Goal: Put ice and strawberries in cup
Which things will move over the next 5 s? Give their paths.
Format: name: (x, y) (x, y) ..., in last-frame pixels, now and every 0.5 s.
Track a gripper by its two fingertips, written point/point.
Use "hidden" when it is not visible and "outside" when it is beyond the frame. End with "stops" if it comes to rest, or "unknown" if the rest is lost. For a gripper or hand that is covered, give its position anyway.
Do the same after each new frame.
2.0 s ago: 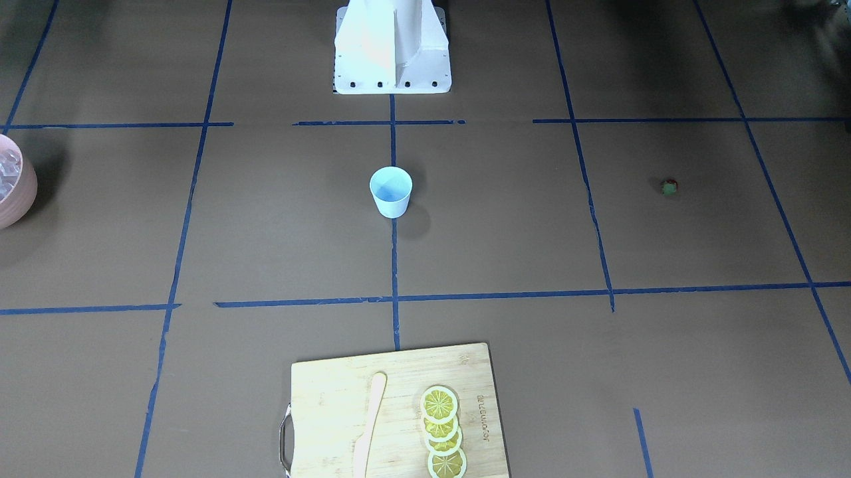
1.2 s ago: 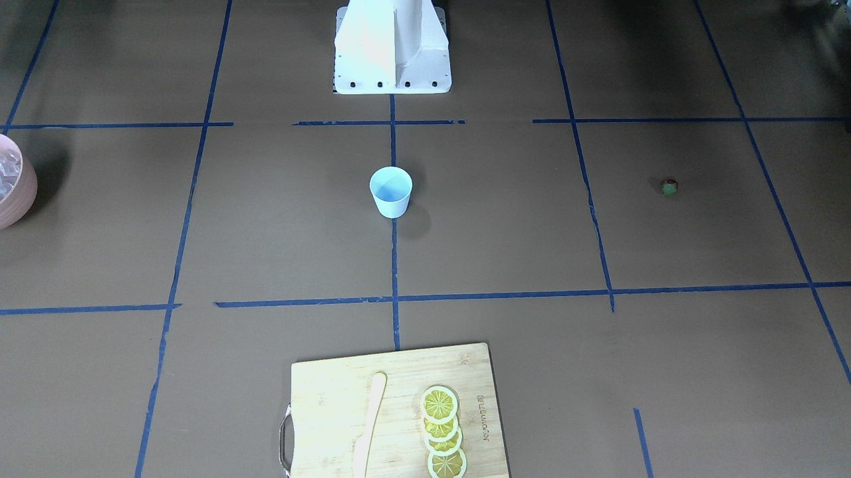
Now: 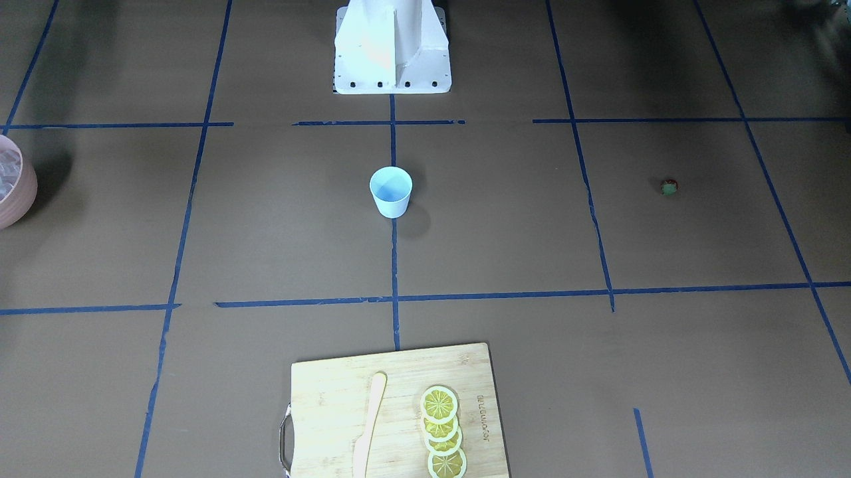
clear ice cube: hidden hidden hidden hidden hidden hidden hidden hidden hidden (320, 152) (365, 162)
robot's right gripper: outside outside outside outside outside outside outside outside (171, 166)/(158, 168) (334, 151)/(322, 151) (400, 155)/(389, 154)

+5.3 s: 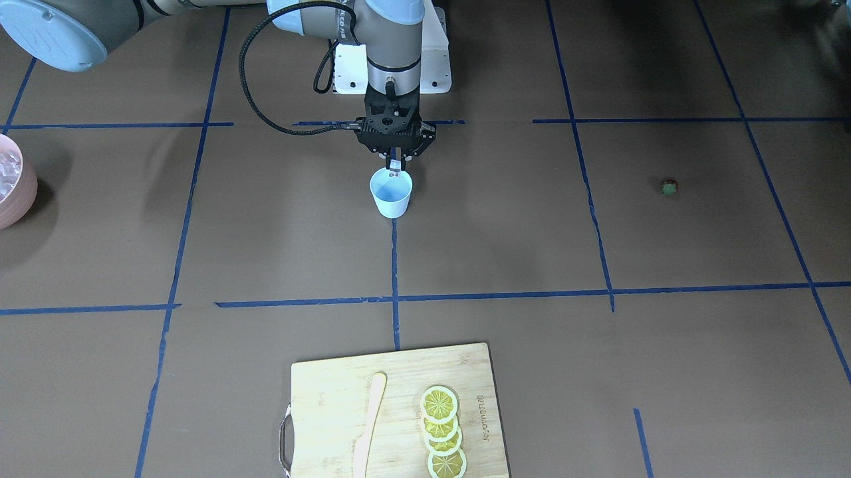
robot's right gripper: (403, 170)/(392, 169) (401, 179)/(389, 178) (405, 178)/(379, 176) (410, 170)/(362, 167) (307, 176)/(253, 182) (137, 172)/(77, 190) (10, 147)/outside outside outside outside outside

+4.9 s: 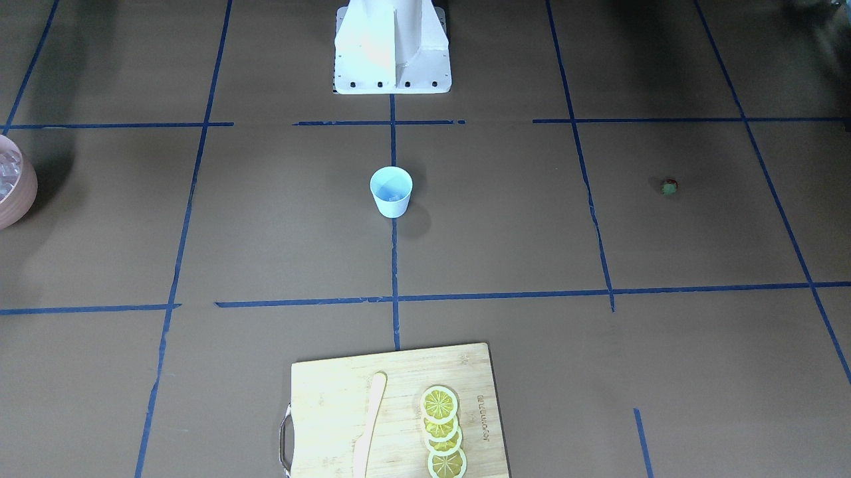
clear ice cube: hidden hidden hidden hidden hidden hidden hidden hidden (195, 178) (289, 173) (384, 168)
robot's right gripper: outside outside outside outside outside outside outside (35, 179)/(19, 183) (228, 170)/(215, 172) (359, 156)/(346, 156) (398, 167)/(387, 167)

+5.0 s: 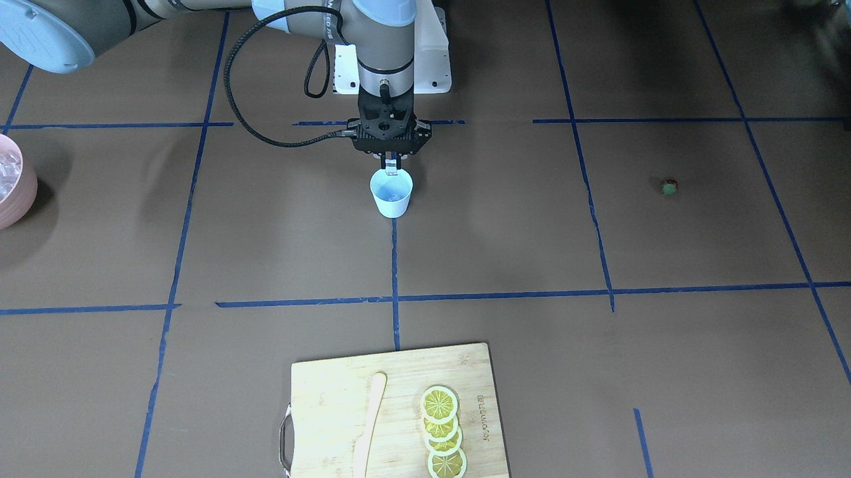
clear ice cube: (391, 167) (390, 175) (390, 187) (391, 197) stops
robot's right gripper: (398, 168)/(387, 168) (396, 176)/(385, 176) (410, 175)/(372, 173) (394, 175)/(344, 175) (281, 171)/(226, 178) (126, 156)/(65, 172) (12, 141)/outside outside outside outside outside

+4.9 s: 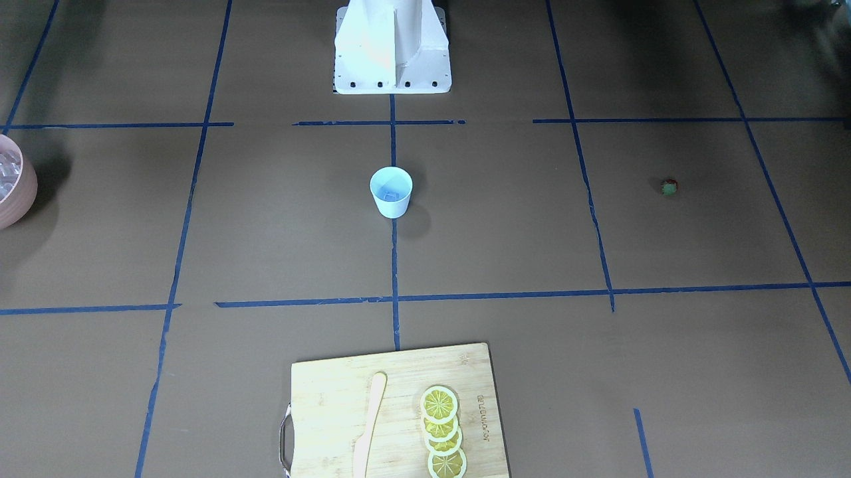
clear ice cube: hidden hidden hidden hidden hidden hidden hidden (148, 182) (237, 178) (326, 174) (396, 175)
robot's right gripper: outside outside outside outside outside outside outside (163, 174)/(149, 180) (324, 174)/(311, 177) (398, 173)/(386, 175) (403, 170)/(392, 171)

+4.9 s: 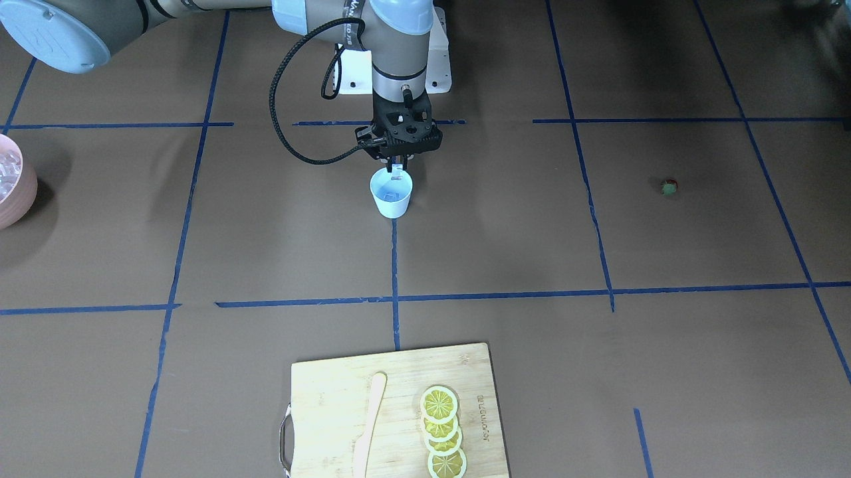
clear ice cube: (396, 171) (395, 189) (395, 197) stops
robot's left gripper: outside/(848, 126) outside/(847, 126) outside/(848, 126) outside/(850, 128) outside outside outside outside/(830, 153) (793, 163)/(747, 158) (734, 172)/(691, 170) (717, 182)/(675, 179)
robot's right gripper: (403, 170)/(392, 172) (407, 169)/(388, 171) (419, 164)/(371, 171) (346, 186)/(291, 196) (168, 215)/(102, 236) outside outside outside stops

